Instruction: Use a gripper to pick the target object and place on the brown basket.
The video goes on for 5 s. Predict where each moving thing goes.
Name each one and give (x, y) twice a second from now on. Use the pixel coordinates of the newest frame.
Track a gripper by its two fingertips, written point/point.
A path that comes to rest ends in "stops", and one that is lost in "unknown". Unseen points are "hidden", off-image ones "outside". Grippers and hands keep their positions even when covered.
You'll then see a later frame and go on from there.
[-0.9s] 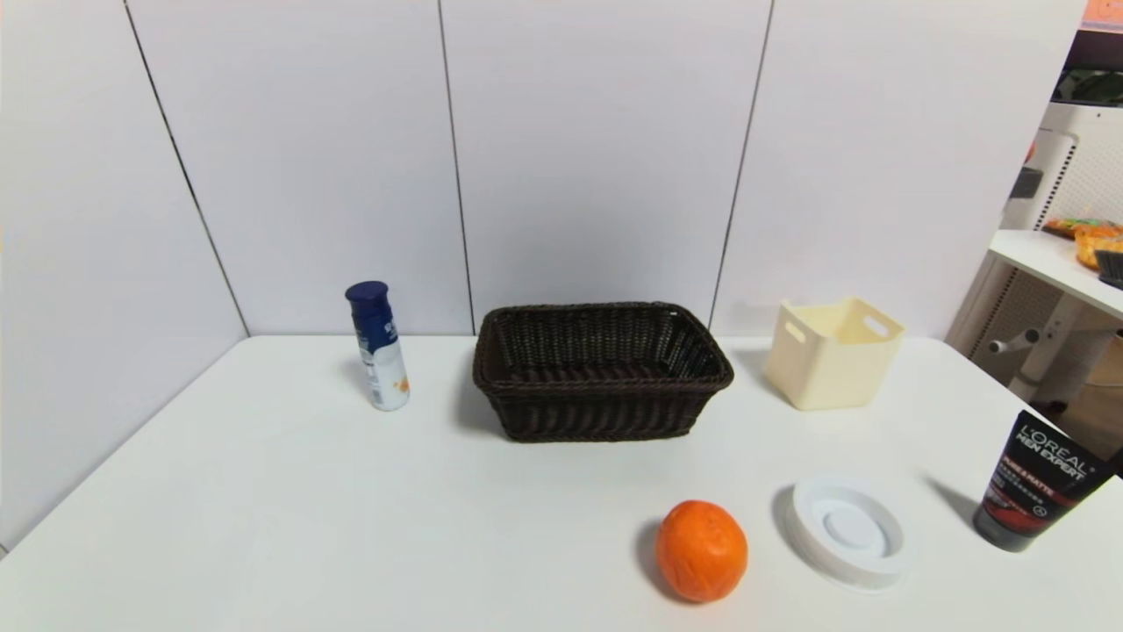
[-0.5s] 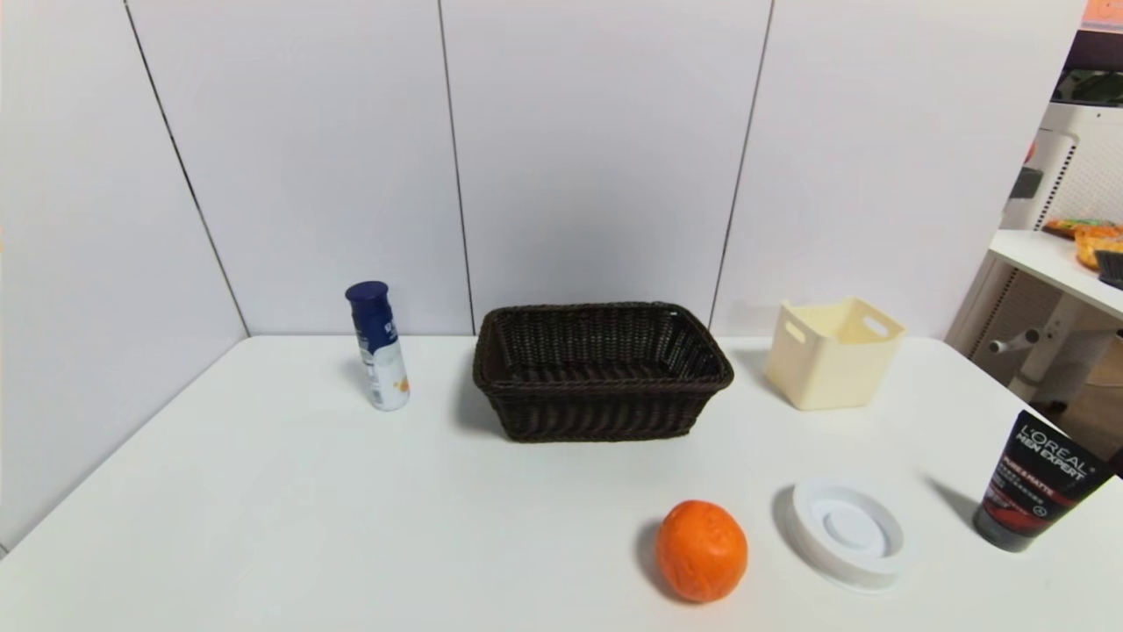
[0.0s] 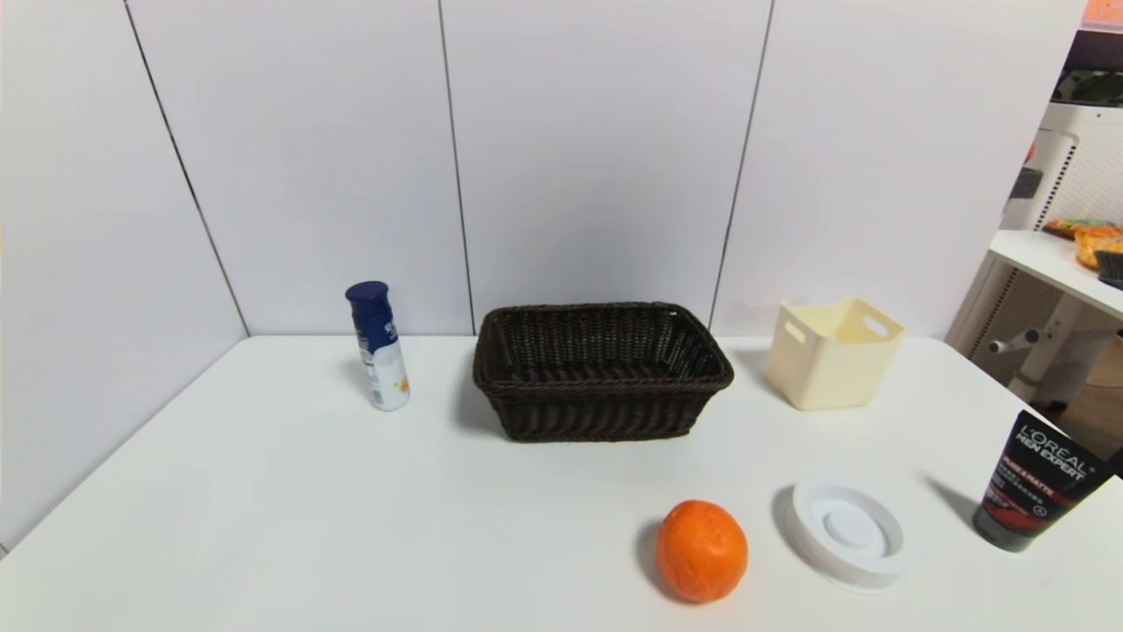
white round plastic dish: (851, 532) (851, 532) (851, 532) (851, 532) (851, 532) (851, 532) (854, 531) (861, 528) (868, 525) (867, 519) (830, 427)
black robot gripper: outside outside (851, 458)/(853, 465) (844, 486)/(847, 493) (840, 505)/(852, 517) (843, 500)/(871, 521) (846, 497)/(885, 523) (852, 498)/(892, 524) (857, 498)/(898, 525) (872, 501)/(896, 517) (849, 412)/(857, 420)

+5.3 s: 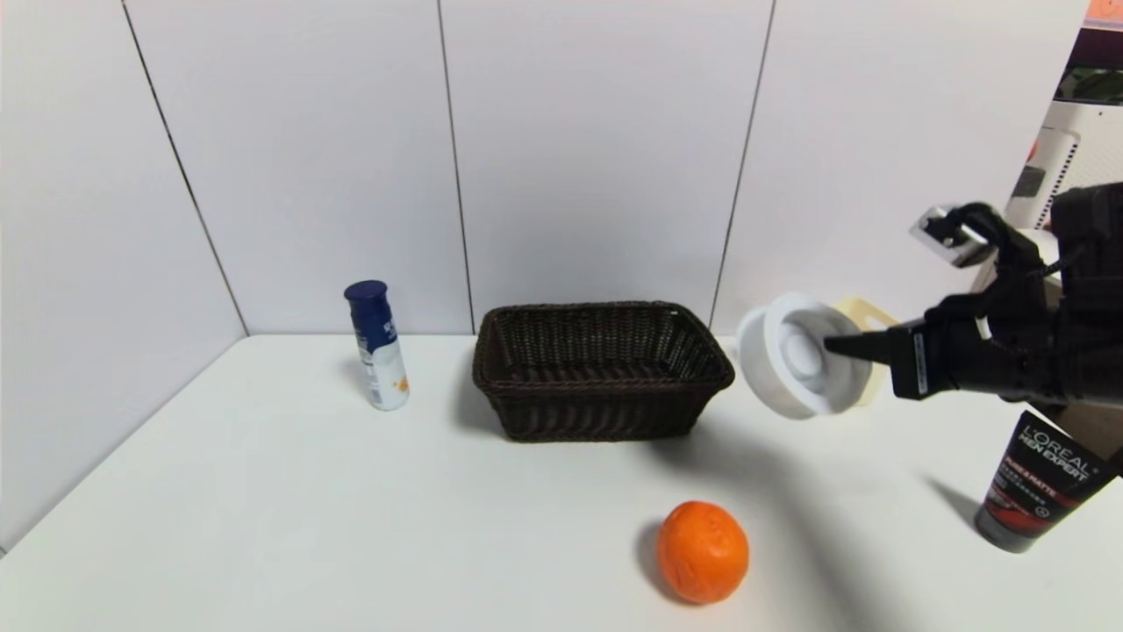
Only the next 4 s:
white round plastic dish: (804, 356) (681, 297) (597, 286) (590, 339) (595, 359) stops
black robot gripper: (823, 341)/(830, 348) (699, 282)/(705, 288) (613, 271)/(619, 276) (595, 305)/(613, 295) (647, 279)/(686, 252) (704, 251)/(751, 221) outside outside outside

